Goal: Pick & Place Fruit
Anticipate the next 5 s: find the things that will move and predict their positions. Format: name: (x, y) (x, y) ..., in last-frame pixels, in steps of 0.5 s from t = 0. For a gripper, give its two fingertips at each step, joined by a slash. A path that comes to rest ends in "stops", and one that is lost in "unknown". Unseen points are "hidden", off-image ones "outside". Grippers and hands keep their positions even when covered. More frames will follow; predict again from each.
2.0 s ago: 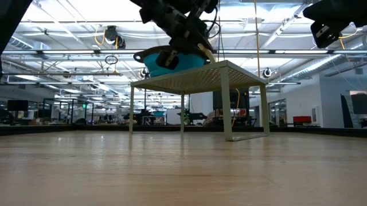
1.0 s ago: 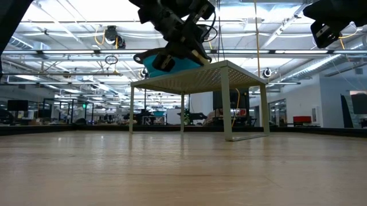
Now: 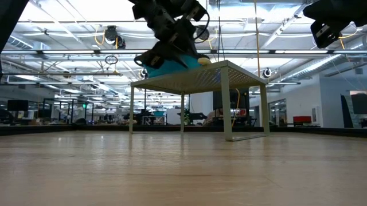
robot's left gripper: (186, 66)/(196, 55) (183, 57)/(193, 46) (191, 43)/(195, 38) (204, 26)/(204, 26) (204, 30)/(204, 30) (211, 48)/(211, 48) (213, 58)/(213, 58) (211, 62)/(211, 62) (211, 63)/(211, 63) (194, 25)/(194, 25) (153, 21)/(153, 21)

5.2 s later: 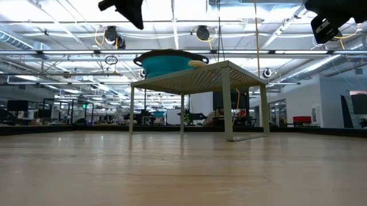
teal colander: (171, 65) (171, 65) (171, 65) (171, 65) (172, 65) (172, 64) (175, 63) (180, 61) stops
robot's left gripper: (143, 29)/(143, 29) (136, 40)/(136, 40) (147, 44)/(147, 44) (156, 65)/(156, 65) (158, 71)/(158, 71) (159, 72)/(159, 72) (162, 71)/(163, 71) (167, 69)/(167, 69) (161, 59)/(161, 59) (156, 20)/(156, 20) outside

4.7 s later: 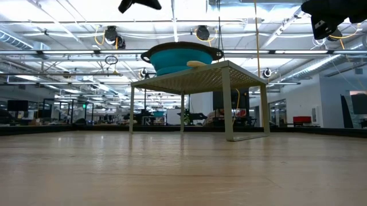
robot's left gripper: (159, 10)/(159, 10) outside outside outside outside (115, 17)/(115, 17) (110, 33)/(110, 33) (94, 38)/(94, 38) (81, 55)/(81, 55) (80, 72)/(80, 72) (79, 71)/(78, 71)
robot's right gripper: (304, 7)/(304, 7) (304, 7)/(304, 7) (309, 3)/(309, 3) (311, 3)/(311, 3) (311, 3)/(311, 3) (311, 3)/(311, 3) (311, 4)/(311, 4) (310, 4)/(310, 4) (311, 8)/(311, 8) (301, 14)/(301, 14) (317, 3)/(317, 3)

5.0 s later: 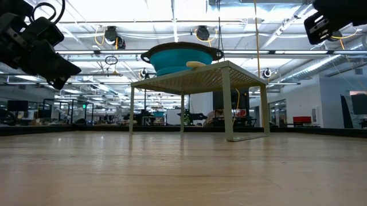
robot's right gripper: (317, 3)/(317, 3) (301, 2)/(301, 2) (312, 7)/(312, 7) (319, 21)/(319, 21) (326, 37)/(326, 37) stops

